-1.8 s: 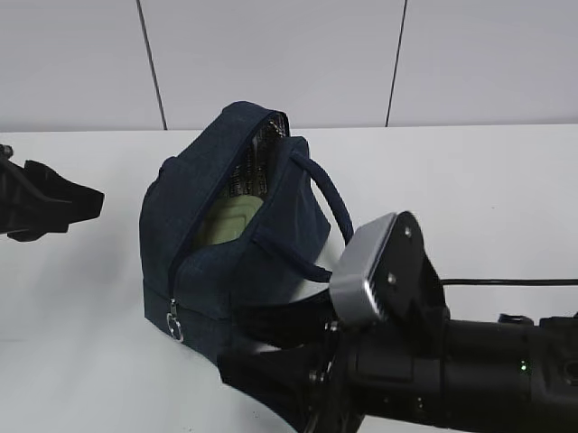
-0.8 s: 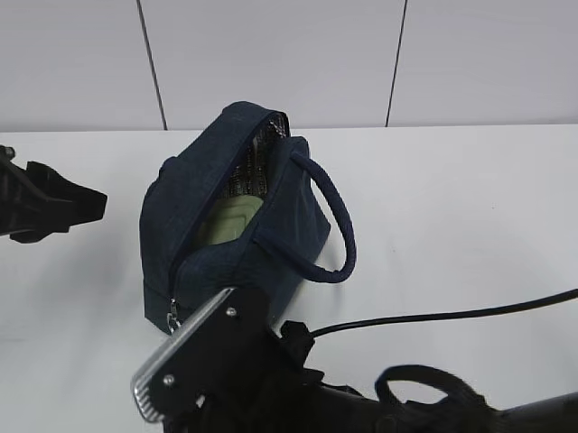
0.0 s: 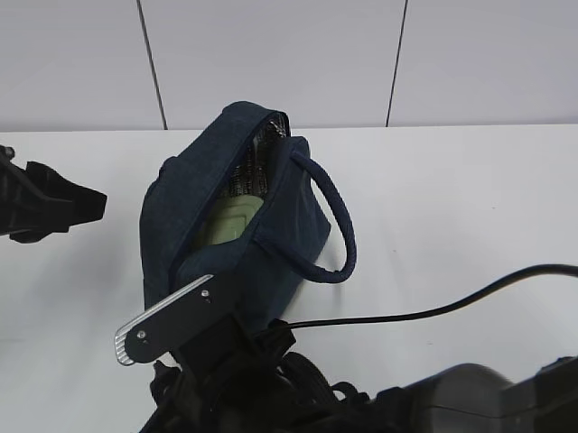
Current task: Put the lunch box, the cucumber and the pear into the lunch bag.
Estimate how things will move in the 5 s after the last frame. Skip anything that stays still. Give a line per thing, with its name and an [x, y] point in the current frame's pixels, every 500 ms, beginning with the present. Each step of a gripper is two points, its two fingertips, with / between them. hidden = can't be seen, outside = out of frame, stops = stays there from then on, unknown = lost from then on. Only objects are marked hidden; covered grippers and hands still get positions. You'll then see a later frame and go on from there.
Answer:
robot's left gripper: [82, 201]/[104, 205] [82, 201]/[104, 206] [82, 201]/[104, 206] [84, 204]/[106, 209] [84, 206]/[106, 210] [82, 209]/[104, 215] [87, 217]/[106, 222] [118, 252]/[131, 266] [139, 273]/[148, 293] [150, 281]/[160, 298] [137, 270]/[149, 286]
robot's right gripper: [165, 376]/[194, 353] [165, 358]/[195, 339] [167, 349]/[186, 338] [174, 340]/[174, 340] [170, 356]/[170, 356] [174, 322]/[174, 322] [174, 290]/[174, 290] [167, 270]/[167, 270] [162, 264]/[162, 264] [147, 254]/[147, 254] [142, 254]/[142, 254]

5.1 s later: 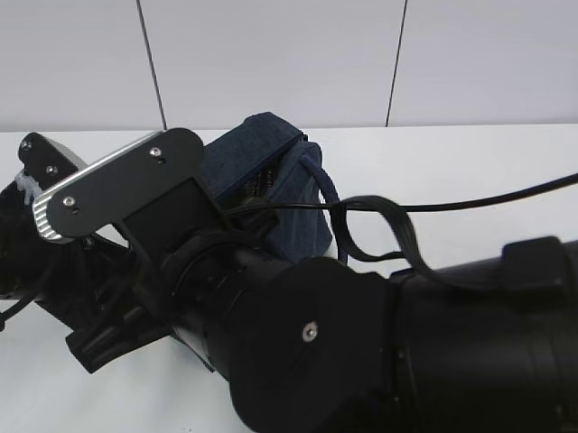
robot's left gripper: [145, 266]/[158, 280] [170, 283]/[172, 284] [169, 282]/[169, 283] [168, 282]/[168, 282] [167, 281]/[167, 282] [165, 286]/[165, 286] [165, 286]/[166, 287] [165, 286]/[166, 287] [164, 286]/[165, 286] [145, 263]/[165, 279] [112, 268]/[134, 286]
robot's right gripper: [142, 255]/[142, 255] [143, 255]/[143, 255] [141, 204]/[141, 204] [197, 168]/[197, 168] [215, 128]/[215, 128] [296, 103]/[296, 103] [339, 132]/[340, 132] [328, 163]/[328, 163] [324, 170]/[327, 171] [315, 103]/[351, 115] [329, 95]/[365, 97]

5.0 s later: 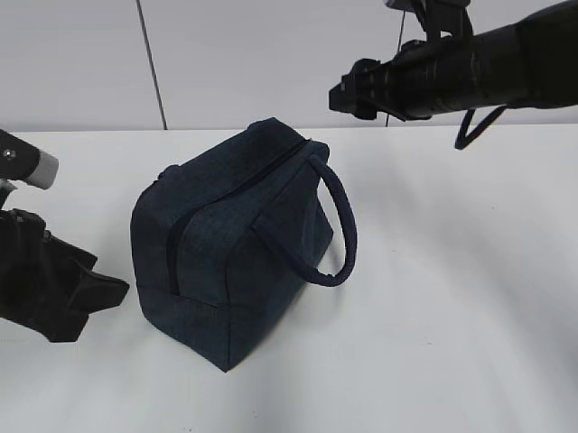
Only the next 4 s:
robot's left gripper: [107, 271]/[129, 289] [1, 287]/[31, 299] outside outside stops
robot's right gripper: [332, 101]/[367, 101] [377, 160]/[414, 156] [530, 268]/outside outside outside stops

